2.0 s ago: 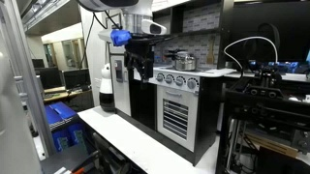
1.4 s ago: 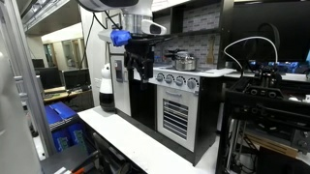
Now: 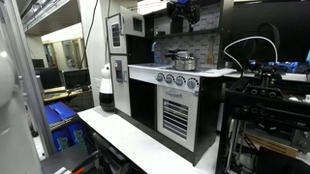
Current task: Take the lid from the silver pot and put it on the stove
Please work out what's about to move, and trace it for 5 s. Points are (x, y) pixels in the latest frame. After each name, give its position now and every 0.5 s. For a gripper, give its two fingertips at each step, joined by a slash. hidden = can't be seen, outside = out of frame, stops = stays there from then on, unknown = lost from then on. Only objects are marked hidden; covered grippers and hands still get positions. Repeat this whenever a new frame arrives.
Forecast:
black robot gripper: (191, 29)/(171, 26) (187, 31)/(167, 27) (186, 32)/(166, 27) (184, 29)/(165, 25) (175, 21)/(157, 16) (174, 33)/(160, 30) (182, 39)/(171, 38) (185, 38)/(175, 38) (186, 38)/(176, 38) (186, 43)/(178, 43) (186, 46)/(180, 47)

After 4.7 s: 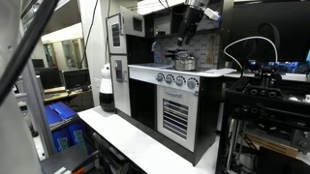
black robot gripper: (186, 44)/(179, 45) (186, 47)/(181, 48) (187, 50)/(183, 50) (188, 52)/(183, 51) (189, 52)/(183, 52) (189, 53)/(183, 52) (189, 53)/(183, 53) (189, 54)/(183, 53) (189, 54)/(183, 54) (187, 55)/(185, 56) (186, 56)/(186, 57)

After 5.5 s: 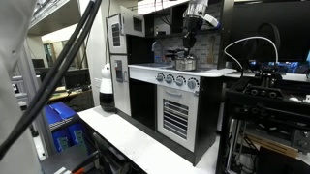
silver pot lid: (186, 58) (185, 51) (184, 44) (182, 39) (173, 43) (164, 48) (157, 54) (156, 62) (160, 66) (164, 67) (165, 67)
black robot gripper: (186, 56)/(186, 57) (186, 48)/(185, 49) (185, 41)/(184, 41) (182, 36)/(181, 36) (174, 40)/(172, 41) (165, 45)/(163, 45) (158, 51)/(156, 51) (156, 59)/(155, 59) (161, 63)/(160, 64) (164, 64)/(163, 64) (165, 63)/(163, 64)

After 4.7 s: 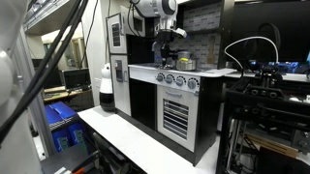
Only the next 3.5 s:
black robot gripper: (165, 64)/(163, 64) (166, 63)/(163, 64) (167, 62)/(164, 63) (168, 59)/(164, 60) (168, 49)/(163, 49) (169, 32)/(163, 31) (173, 23)/(160, 22) (174, 20)/(158, 19)

